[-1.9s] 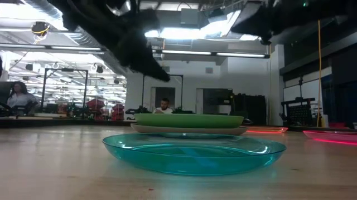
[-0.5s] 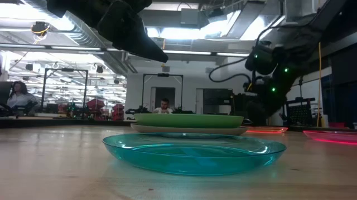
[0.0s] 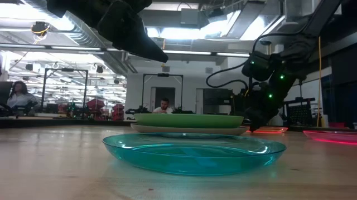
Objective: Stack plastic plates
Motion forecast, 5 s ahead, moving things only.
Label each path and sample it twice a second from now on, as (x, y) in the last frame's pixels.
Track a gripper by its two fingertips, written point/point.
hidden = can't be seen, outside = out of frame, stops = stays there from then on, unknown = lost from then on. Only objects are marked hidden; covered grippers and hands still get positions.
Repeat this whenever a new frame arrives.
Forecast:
orange translucent plate: (264, 129) (264, 127) (258, 124) (232, 101) (206, 82) (197, 82) (189, 90) (185, 107) hidden hidden hidden
robot's left gripper: (168, 60)/(167, 60) (168, 61)/(167, 60) (168, 61)/(167, 60) (168, 60)/(167, 60) (168, 60)/(167, 60) (172, 42)/(171, 41) (174, 36)/(173, 35) stops
robot's right gripper: (252, 131)/(256, 128) (253, 132)/(253, 132) (246, 127)/(246, 127) (228, 95)/(228, 95) (210, 70)/(210, 70) (209, 66)/(209, 66) (191, 80)/(191, 80) (193, 100)/(193, 100) (196, 100)/(195, 99) (236, 83)/(231, 85) (285, 84)/(281, 88)

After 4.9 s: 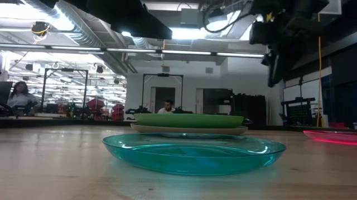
pink translucent plate: (341, 137) (341, 137) (341, 137) (341, 137) (338, 136) (325, 132) (313, 129) (290, 115) (257, 94) (204, 74) (188, 98)
robot's left gripper: (173, 36)/(172, 35) (173, 36)/(173, 34) (174, 35)/(173, 34) (174, 35)/(173, 34) (174, 35)/(173, 34) (174, 35)/(173, 34) (174, 35)/(173, 34) (174, 35)/(173, 34) (174, 35)/(173, 34) (167, 15)/(165, 12) (160, 4)/outside
robot's right gripper: (277, 81)/(272, 85) (311, 85)/(305, 88) (322, 111)/(320, 109) (326, 130)/(325, 125) (323, 138)/(322, 133) (320, 137)/(320, 136) (318, 131)/(318, 131) (298, 109)/(298, 109) (268, 89)/(268, 89) (222, 68)/(222, 68) (203, 92)/(203, 92)

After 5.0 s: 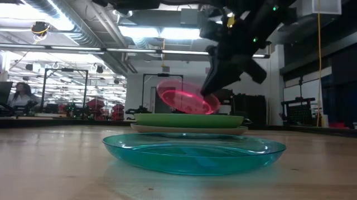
pink translucent plate: (188, 98) (189, 107) hidden hidden hidden hidden hidden hidden hidden hidden hidden
teal translucent plate: (194, 153) (194, 153) (194, 153) (194, 153) (194, 153) (194, 153) (198, 153) (211, 154) (224, 155) (230, 131) (220, 83)
robot's left gripper: (160, 4)/outside (160, 4)/outside (160, 4)/outside outside outside (147, 3)/outside (147, 4)/outside (147, 5)/outside (145, 3)/outside (142, 3)/outside (142, 3)/outside
robot's right gripper: (203, 92)/(203, 92) (202, 104)/(202, 104) (203, 103)/(201, 100) (208, 67)/(206, 69) (203, 81)/(203, 85) (204, 124)/(204, 126) (204, 138)/(204, 139) (205, 143)/(205, 143) (207, 136)/(207, 136) (209, 95)/(209, 95) (213, 58)/(213, 58)

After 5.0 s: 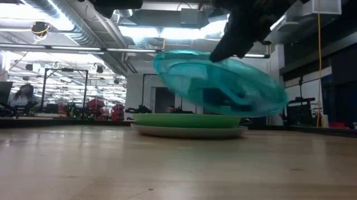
teal translucent plate: (220, 83) (196, 74) (188, 85) (186, 104) (186, 109) hidden hidden hidden hidden hidden hidden
robot's left gripper: (142, 3)/outside (142, 3)/outside (143, 2)/outside (143, 2)/outside (143, 3)/outside (142, 2)/outside (144, 2)/outside (155, 33)/(152, 29) (154, 51)/(152, 48) (126, 49)/(125, 46) (109, 47)/(107, 43)
robot's right gripper: (213, 58)/(213, 58) (204, 56)/(204, 56) (199, 70)/(199, 70) (197, 97)/(197, 97) (196, 100)/(196, 100) (198, 94)/(201, 96) (218, 55)/(219, 58) (243, 55)/(243, 58) (260, 48)/(258, 52) (270, 51)/(268, 55) (275, 42)/(272, 47)

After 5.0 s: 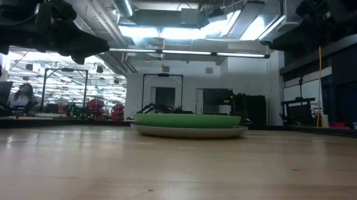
robot's left gripper: (109, 47)/(107, 43) (101, 54)/(99, 51) (90, 43)/(90, 42) (91, 45)/(91, 45) stops
robot's right gripper: (275, 42)/(272, 47) (275, 39)/(271, 44) (274, 36)/(271, 41) (272, 63)/(269, 66) (275, 70)/(274, 70) (280, 60)/(280, 60) (277, 62)/(276, 62) (276, 65)/(276, 65) stops

